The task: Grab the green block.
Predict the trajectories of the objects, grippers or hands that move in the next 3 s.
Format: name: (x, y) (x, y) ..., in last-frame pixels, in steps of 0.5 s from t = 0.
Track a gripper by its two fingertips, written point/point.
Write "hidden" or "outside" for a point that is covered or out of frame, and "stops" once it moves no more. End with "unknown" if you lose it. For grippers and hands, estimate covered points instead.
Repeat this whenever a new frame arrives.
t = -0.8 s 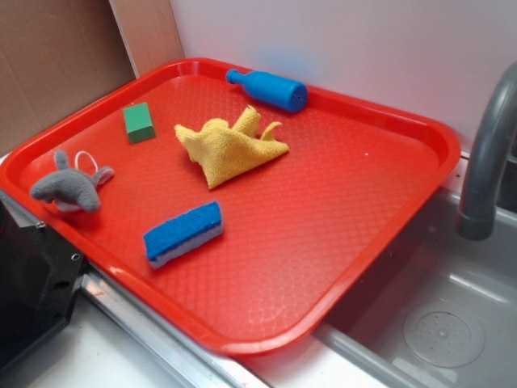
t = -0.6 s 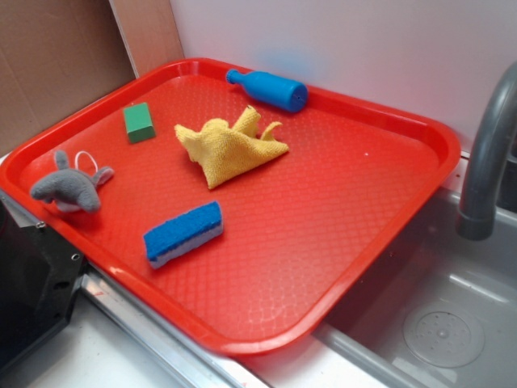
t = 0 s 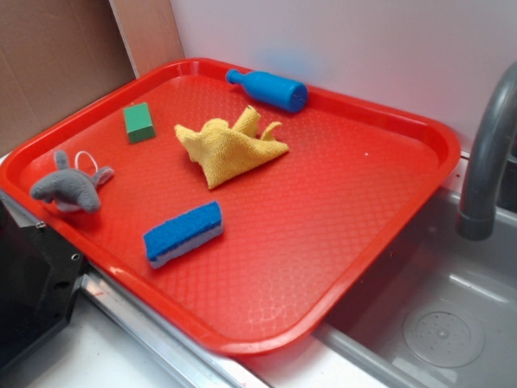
green block: (139, 122) (139, 122) (139, 122) (139, 122) (141, 121) (141, 119) (156, 77)
robot gripper: outside (34, 34)/(90, 13) (74, 72)/(129, 53) (99, 107)/(149, 92) (121, 130)/(163, 117) (121, 122)/(160, 117) (144, 74)/(179, 77)

